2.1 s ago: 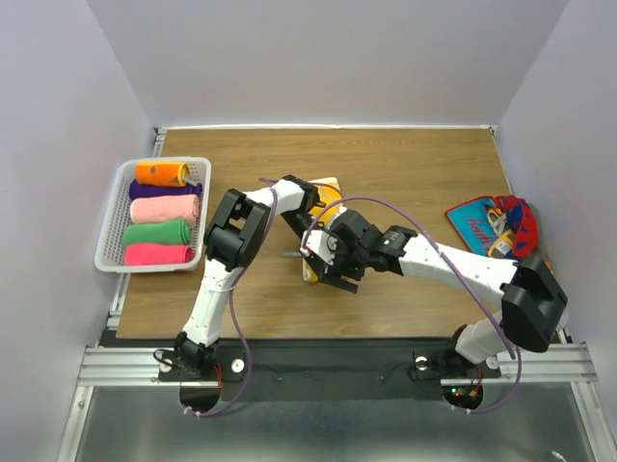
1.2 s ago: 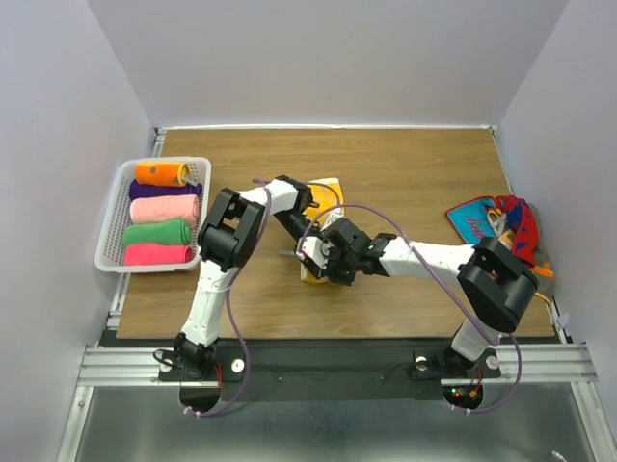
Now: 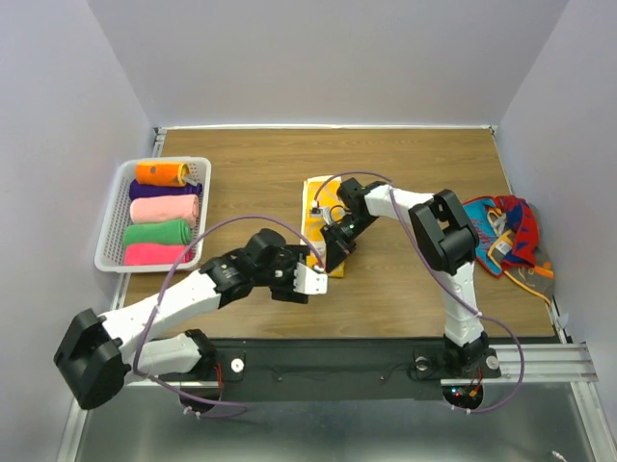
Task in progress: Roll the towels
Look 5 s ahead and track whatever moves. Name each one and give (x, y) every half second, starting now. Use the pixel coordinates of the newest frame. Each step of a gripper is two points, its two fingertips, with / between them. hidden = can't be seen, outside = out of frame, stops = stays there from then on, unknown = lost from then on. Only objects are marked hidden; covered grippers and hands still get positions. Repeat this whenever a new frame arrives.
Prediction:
robot's left gripper: (302, 256)/(300, 286) (316, 261)/(310, 284) (317, 270)/(316, 275) (321, 281)/(320, 284) (321, 274)/(321, 276) (320, 273)/(319, 274) (319, 273)/(319, 274) (317, 272)/(317, 275) (281, 220)/(283, 230) (264, 226)/(270, 252) (316, 255)/(312, 285)
robot's right gripper: (327, 272)/(327, 271) (326, 274)/(326, 274) (324, 273)/(328, 273) (350, 198)/(363, 194) (378, 223)/(392, 201) (342, 294)/(343, 261) (327, 284)/(326, 256) (325, 274)/(325, 271) stops

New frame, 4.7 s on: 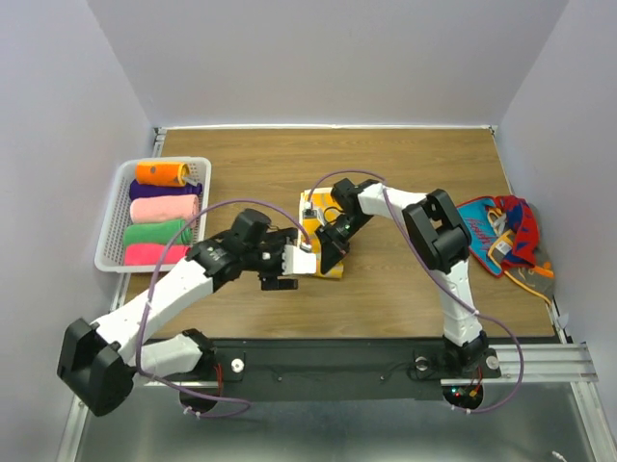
robot's left gripper: (291, 247)/(291, 278) (320, 257)/(315, 285) (317, 270)/(316, 277) (318, 267)/(318, 272) (318, 263)/(318, 265) (317, 262)/(318, 265) (316, 261)/(317, 266) (283, 223)/(286, 234) (212, 170)/(234, 200) (288, 247)/(288, 281) (317, 244)/(313, 275)
robot's right gripper: (322, 273)/(322, 273) (322, 274)/(322, 274) (322, 273)/(325, 272) (357, 202)/(369, 196) (338, 260)/(346, 231) (328, 281)/(331, 250) (323, 265)/(324, 256) (324, 271)/(324, 263) (323, 266)/(324, 261) stops

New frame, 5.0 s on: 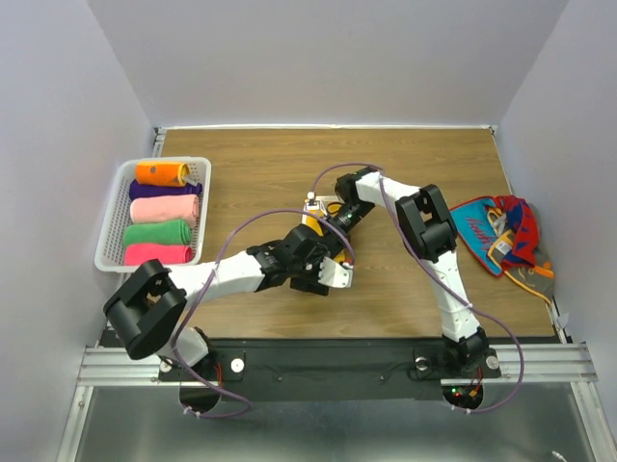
yellow patterned towel: (322, 231) (322, 232) (322, 235) (321, 233) (321, 233) (321, 233) (319, 233) (315, 236) (312, 243) stops
robot's left gripper: (317, 244)/(313, 275) (319, 250)/(315, 270) (317, 264)/(315, 272) (317, 257)/(317, 263) (319, 257)/(319, 261) (318, 257)/(318, 261) (318, 257)/(318, 262) (284, 231)/(286, 242) (252, 224)/(260, 245) (290, 250)/(290, 281) (306, 252)/(304, 275)
robot's right gripper: (325, 265)/(325, 264) (326, 267)/(327, 267) (337, 216)/(344, 212) (377, 205)/(390, 190) (341, 272)/(348, 242) (328, 270)/(332, 241) (325, 263)/(325, 251) (322, 265)/(323, 259) (314, 268)/(315, 263) (314, 268)/(315, 267) (316, 272)/(317, 271)

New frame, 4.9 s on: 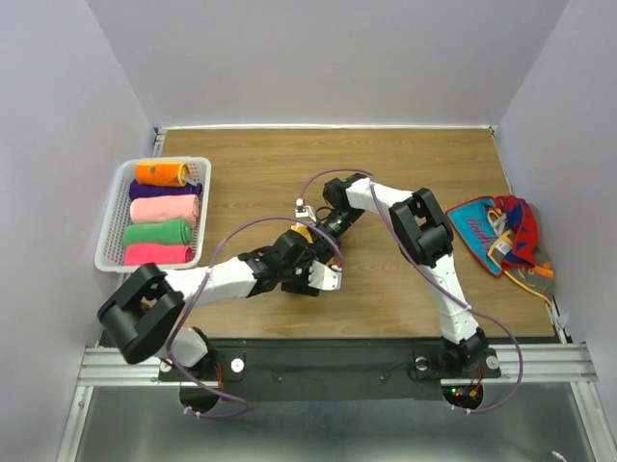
yellow patterned towel: (312, 245) (314, 245) (316, 244) (317, 240) (316, 239) (316, 239) (316, 241) (315, 244) (316, 250) (316, 257) (316, 264)
robot's left gripper: (305, 250)/(303, 277) (310, 261)/(309, 272) (312, 259)/(312, 268) (313, 252)/(313, 259) (314, 253)/(314, 259) (314, 252)/(314, 259) (313, 252)/(312, 261) (277, 210)/(281, 225) (243, 215)/(256, 242) (279, 249)/(280, 282) (302, 255)/(298, 286)
robot's right gripper: (316, 272)/(317, 271) (318, 260)/(322, 257) (361, 192)/(373, 189) (358, 216)/(372, 197) (329, 274)/(331, 241) (325, 267)/(326, 235) (324, 257)/(324, 250) (326, 263)/(325, 256) (319, 267)/(319, 260) (318, 275)/(319, 272) (322, 281)/(323, 280)

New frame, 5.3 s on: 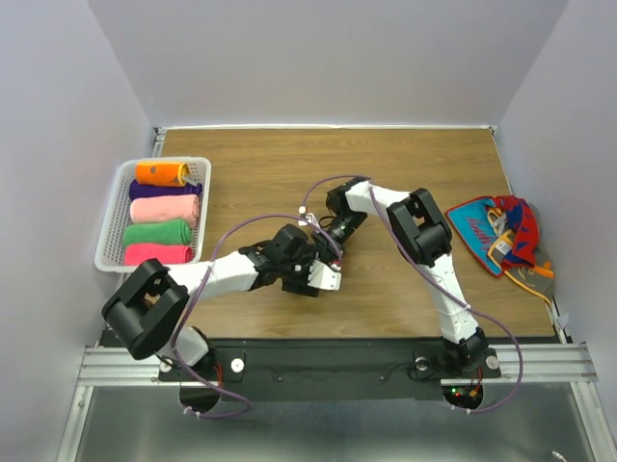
yellow patterned towel: (317, 265) hidden (318, 272) (318, 262) (314, 261) (313, 261) (309, 258) (305, 253) (304, 252) (303, 256) (305, 258)
robot's left gripper: (311, 255)/(306, 281) (314, 268)/(312, 278) (316, 271)/(315, 281) (317, 265)/(317, 271) (314, 265)/(315, 270) (313, 266)/(313, 270) (310, 265)/(310, 270) (266, 220)/(270, 229) (215, 195)/(230, 222) (273, 239)/(268, 271) (307, 250)/(299, 280)
robot's right gripper: (322, 280)/(323, 280) (323, 276)/(325, 274) (351, 188)/(361, 179) (382, 193)/(396, 169) (341, 275)/(345, 242) (324, 277)/(325, 245) (322, 264)/(322, 261) (318, 261)/(318, 257) (316, 261)/(317, 257) (316, 267)/(317, 266) (317, 273)/(318, 273)

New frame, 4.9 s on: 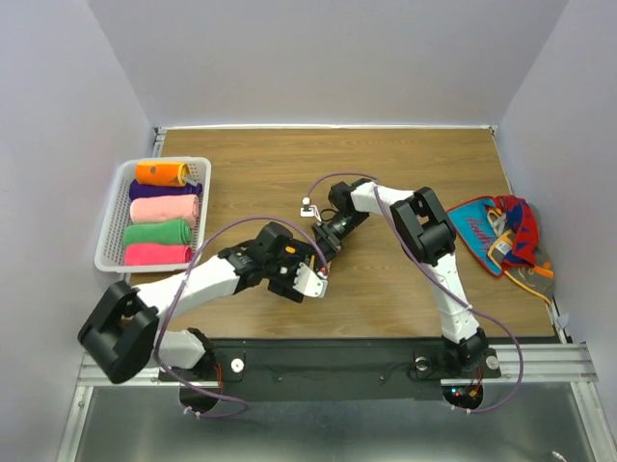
yellow patterned towel: (305, 258) hidden hidden hidden hidden hidden hidden (158, 183) (159, 189) stops
robot's left gripper: (303, 250)/(295, 281) (312, 250)/(305, 274) (310, 261)/(308, 270) (280, 243)/(279, 253) (166, 184)/(169, 195) (145, 182)/(146, 191) (152, 185)/(153, 194) (154, 181)/(155, 190) (161, 189)/(162, 198) (164, 183)/(165, 198) (157, 181)/(159, 211)
robot's right gripper: (316, 273)/(317, 272) (318, 274)/(319, 274) (319, 273)/(320, 274) (347, 230)/(353, 228) (356, 224)/(363, 219) (356, 228)/(364, 223) (356, 234)/(364, 231) stops

